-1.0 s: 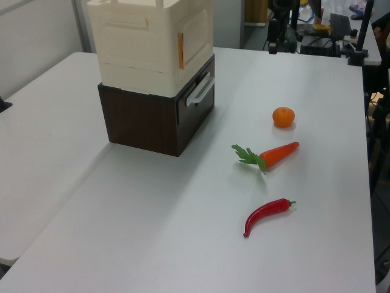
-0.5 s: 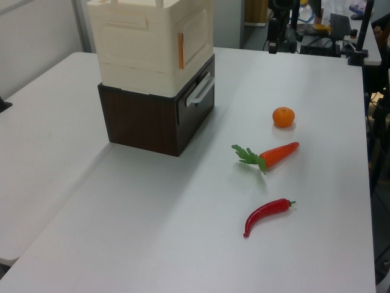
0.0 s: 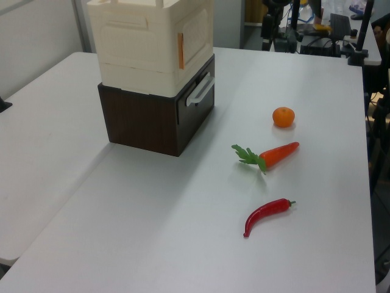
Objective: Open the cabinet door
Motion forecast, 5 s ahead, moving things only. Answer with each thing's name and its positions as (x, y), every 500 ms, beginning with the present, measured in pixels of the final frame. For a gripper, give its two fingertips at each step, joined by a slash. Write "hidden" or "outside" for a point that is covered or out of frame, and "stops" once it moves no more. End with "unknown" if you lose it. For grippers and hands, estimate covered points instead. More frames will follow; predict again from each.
cream cabinet door with orange handle: (193, 37) (193, 37) (193, 37) (193, 37) (193, 37) (193, 37) (193, 37) (193, 37) (194, 37) (200, 38) (204, 38)
gripper: (275, 39)/(268, 50) (240, 45)/(231, 57) (209, 43)/(201, 56) (194, 49)/(185, 61) (188, 53)/(182, 62) (186, 56)/(183, 60) (187, 54)/(183, 59) (186, 55)/(183, 59) (185, 56)/(183, 58) (198, 55)/(196, 58) (213, 41)/(205, 51)

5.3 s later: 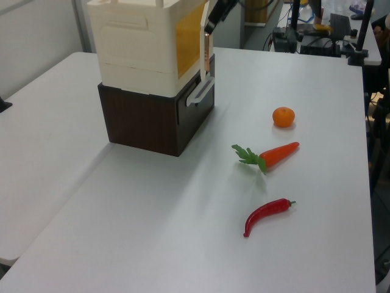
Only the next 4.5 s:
cream cabinet door with orange handle: (206, 38) (208, 38) (210, 38) (228, 36) (240, 32) (247, 29) (249, 27) stops
gripper: (220, 20)/(208, 33) (212, 2)/(199, 13) (200, 20)/(187, 32) (224, 26)/(214, 40) (246, 26)/(239, 43) (262, 29)/(253, 42) (272, 41)/(263, 54) (280, 45)/(272, 58) stops

